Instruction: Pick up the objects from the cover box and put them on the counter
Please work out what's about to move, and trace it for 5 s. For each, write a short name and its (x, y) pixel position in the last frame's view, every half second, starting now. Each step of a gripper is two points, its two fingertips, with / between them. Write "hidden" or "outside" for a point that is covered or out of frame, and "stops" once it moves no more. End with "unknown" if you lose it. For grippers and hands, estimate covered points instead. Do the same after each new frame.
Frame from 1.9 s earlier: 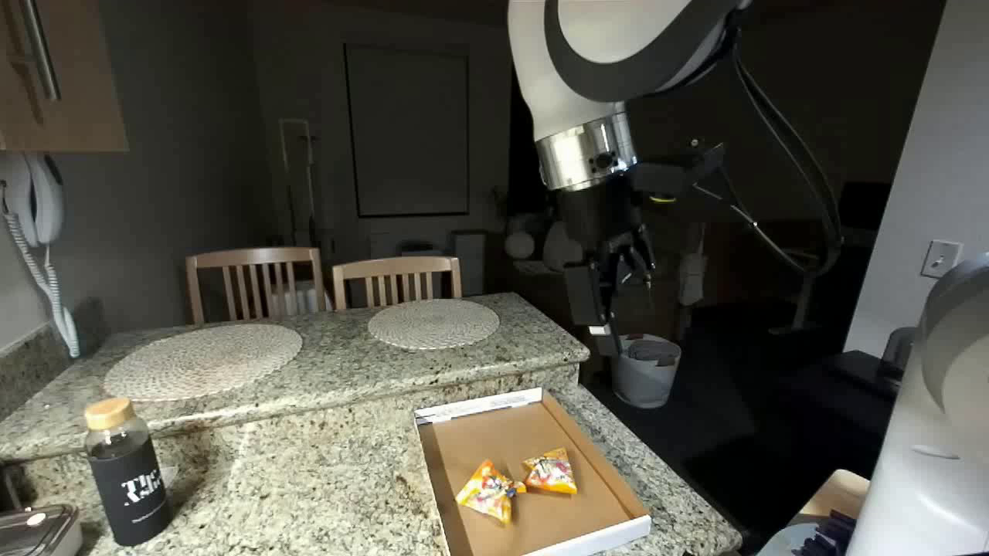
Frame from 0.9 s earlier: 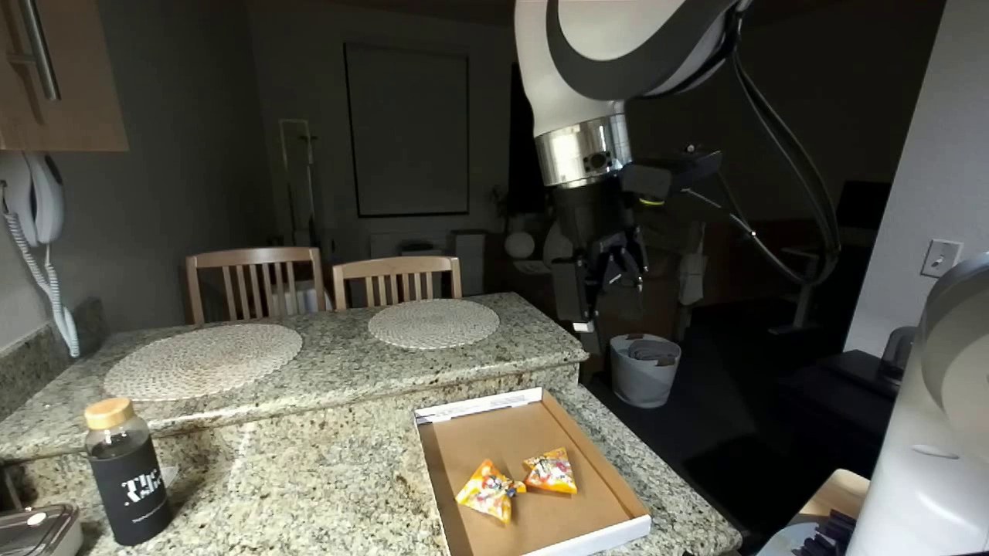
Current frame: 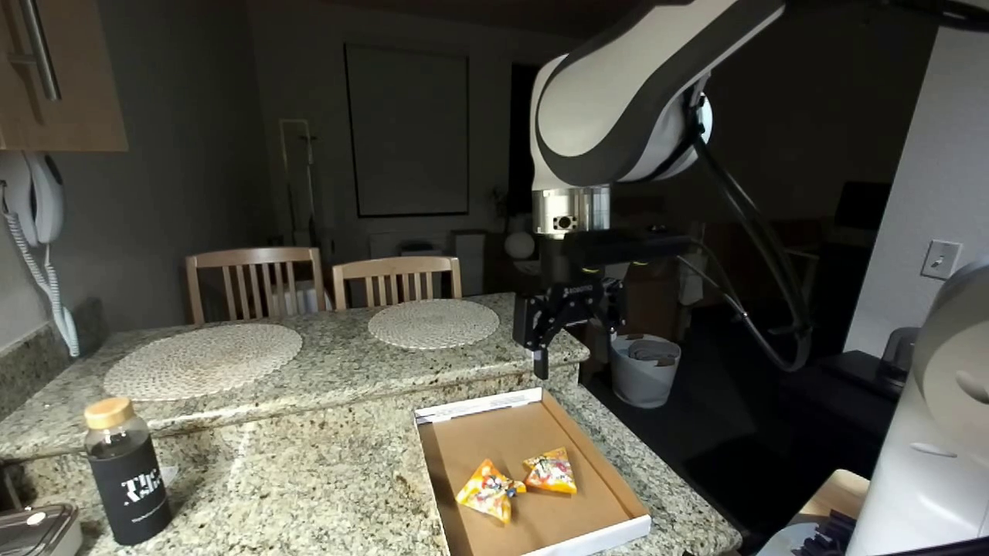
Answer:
gripper: (602, 361)/(544, 377) (553, 373)/(496, 377) (526, 414)/(473, 410) (515, 439)/(463, 431) (499, 439)/(449, 428) (498, 459)/(453, 448) (501, 473)/(456, 465) (502, 473)/(464, 462) (496, 488)/(474, 480) (486, 487)/(482, 486) (484, 478)/(481, 476)

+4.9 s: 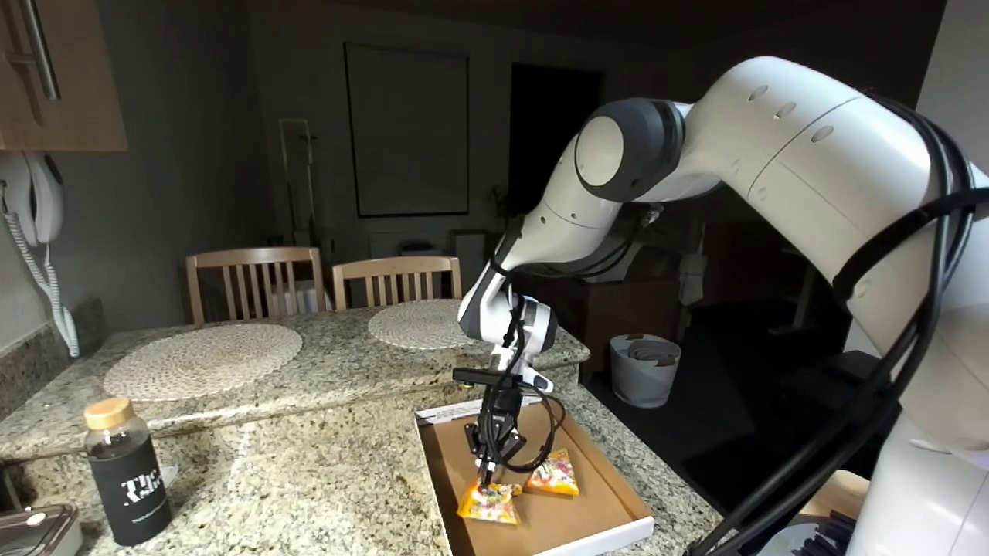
orange triangular snack packet: (490, 502) (474, 448) (464, 439) (456, 432) (456, 432) (456, 432) (455, 432) (449, 428) (444, 426) (440, 406) (452, 352)
gripper: (485, 486)/(482, 486) (474, 429)/(471, 428) (460, 363)/(457, 361) (456, 378)/(453, 377) (490, 429)/(471, 419) (496, 424)/(466, 402) (478, 436)/(455, 419) (469, 434)/(461, 428) (460, 433)/(459, 432) (456, 409)/(455, 409) (468, 351)/(468, 351)

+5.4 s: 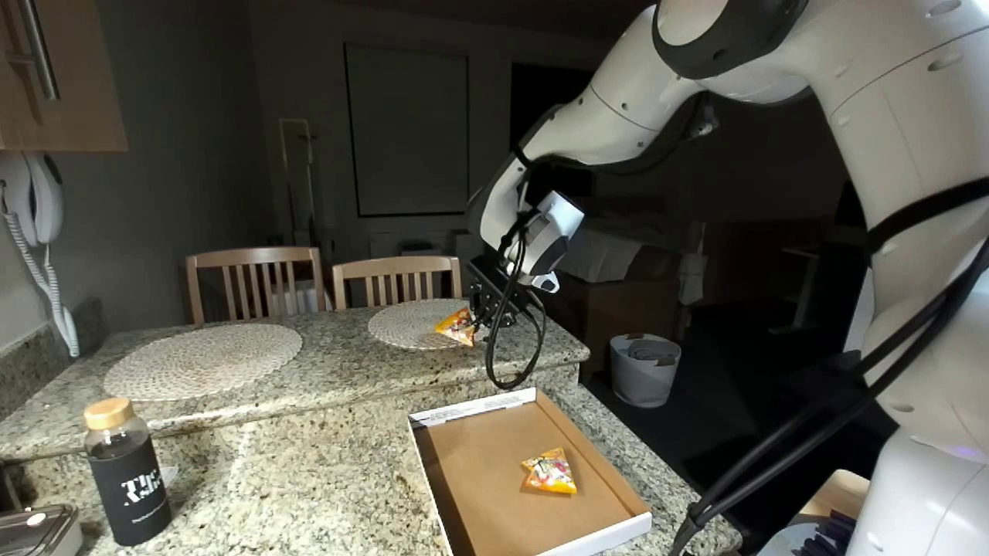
orange triangular snack packet: (457, 327) (465, 340) (473, 352) stops
orange triangular snack packet: (549, 473) (549, 473) (549, 473) (549, 473) (549, 473) (549, 473) (549, 473) (549, 473) (548, 473) (545, 468) (535, 454)
gripper: (472, 332)/(472, 332) (483, 317)/(481, 314) (483, 336)/(470, 319) (481, 343)/(459, 315) (526, 404)/(494, 375) (582, 458)/(534, 436) (571, 459)/(527, 438) (554, 472)/(513, 454) (548, 478)/(517, 465) (537, 477)/(526, 472) (530, 473)/(527, 472)

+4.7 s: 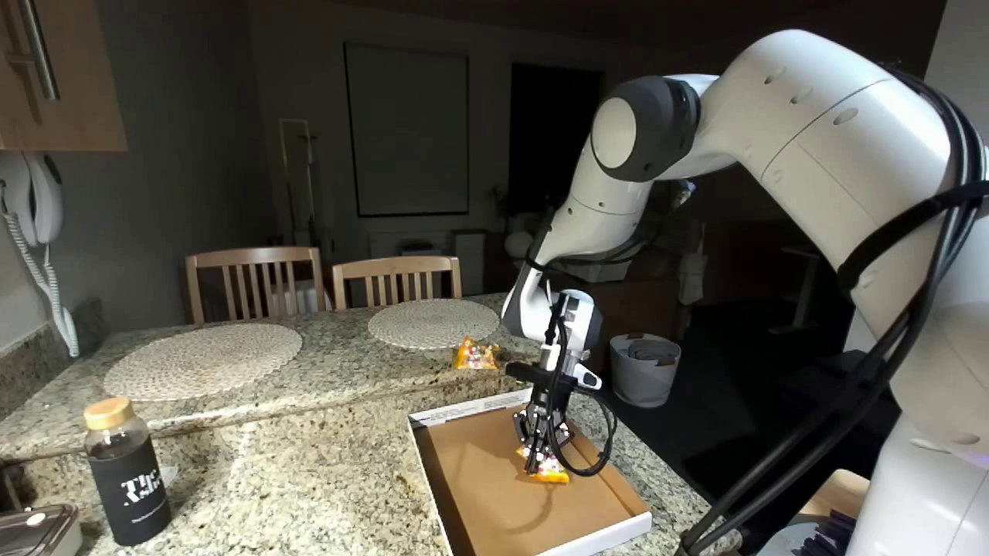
orange triangular snack packet: (544, 465) (527, 445) (501, 403) (457, 337) (443, 310) (442, 342) (442, 358) stops
gripper: (533, 474)/(530, 473) (521, 465)/(517, 464) (494, 414)/(491, 414) (445, 342)/(443, 341) (432, 314)/(430, 313) (440, 322)/(426, 315) (442, 323)/(413, 310) (461, 354)/(421, 347) (518, 383)/(470, 388) (557, 391)/(514, 410) (564, 388)/(523, 409)

